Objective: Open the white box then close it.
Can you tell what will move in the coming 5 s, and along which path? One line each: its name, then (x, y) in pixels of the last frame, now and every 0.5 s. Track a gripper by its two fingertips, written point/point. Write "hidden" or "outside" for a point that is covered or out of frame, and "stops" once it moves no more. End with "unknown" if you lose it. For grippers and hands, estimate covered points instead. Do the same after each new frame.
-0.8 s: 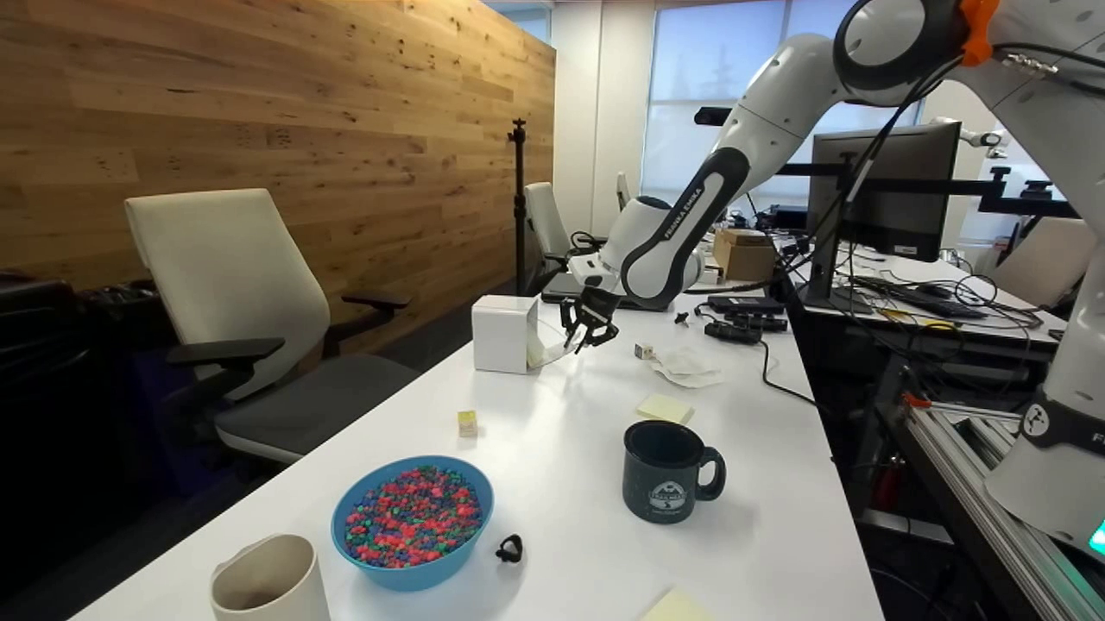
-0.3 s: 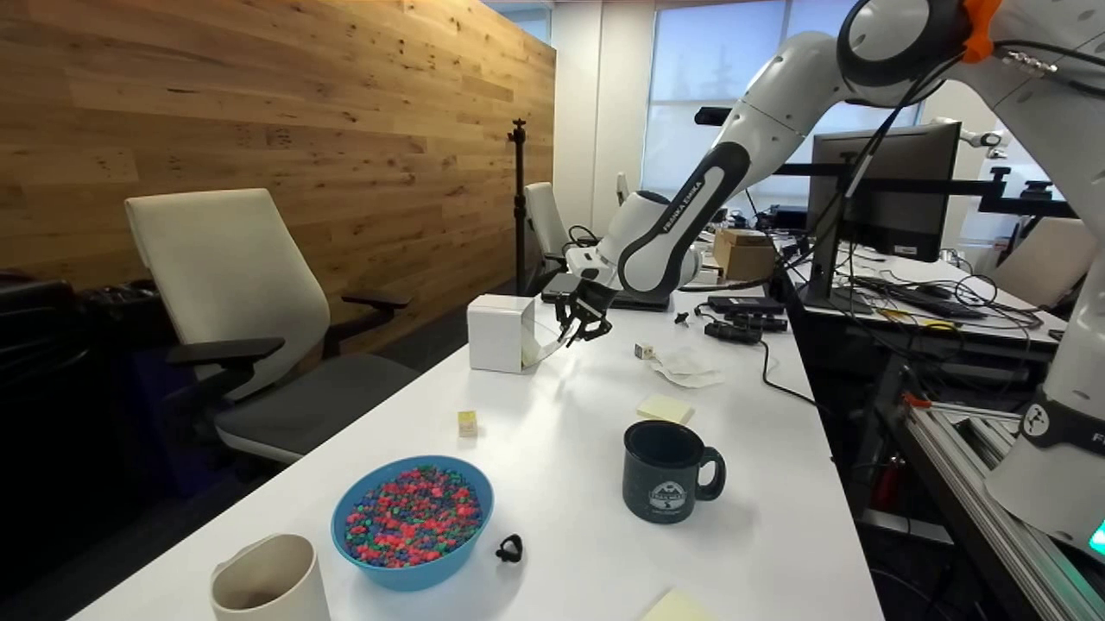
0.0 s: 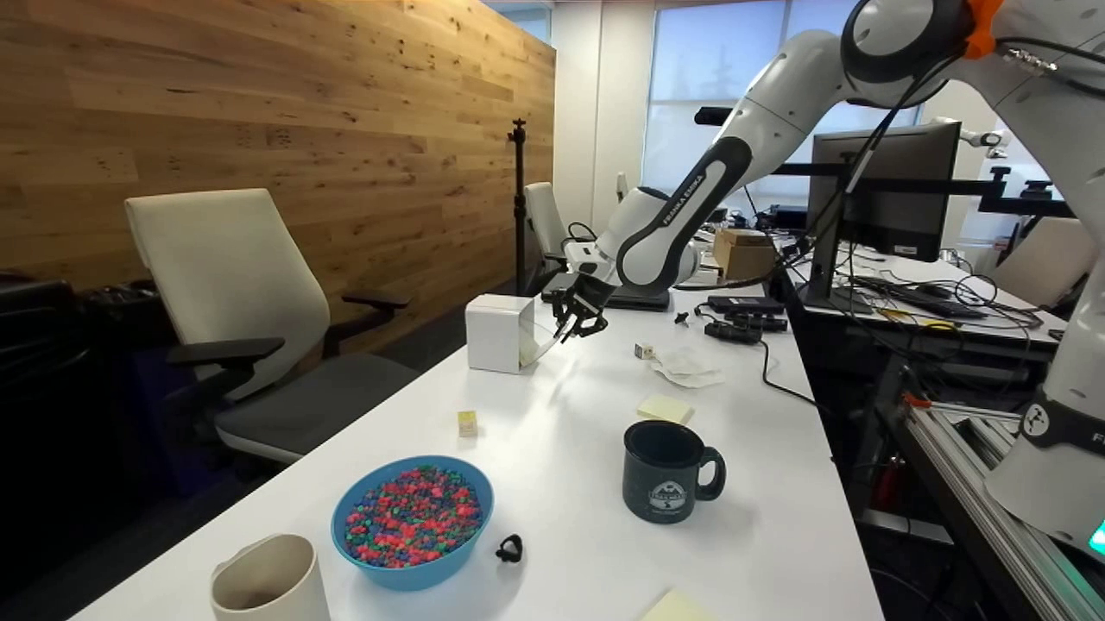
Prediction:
gripper: (557, 337)/(563, 341) (550, 329)/(553, 332) (550, 328)/(554, 331) (557, 330)/(560, 333) (564, 323)/(570, 329) (562, 296)/(587, 318) (578, 290)/(617, 314) (602, 290)/(652, 301) (625, 286)/(673, 286) (647, 290)/(692, 282) (666, 279)/(702, 265)

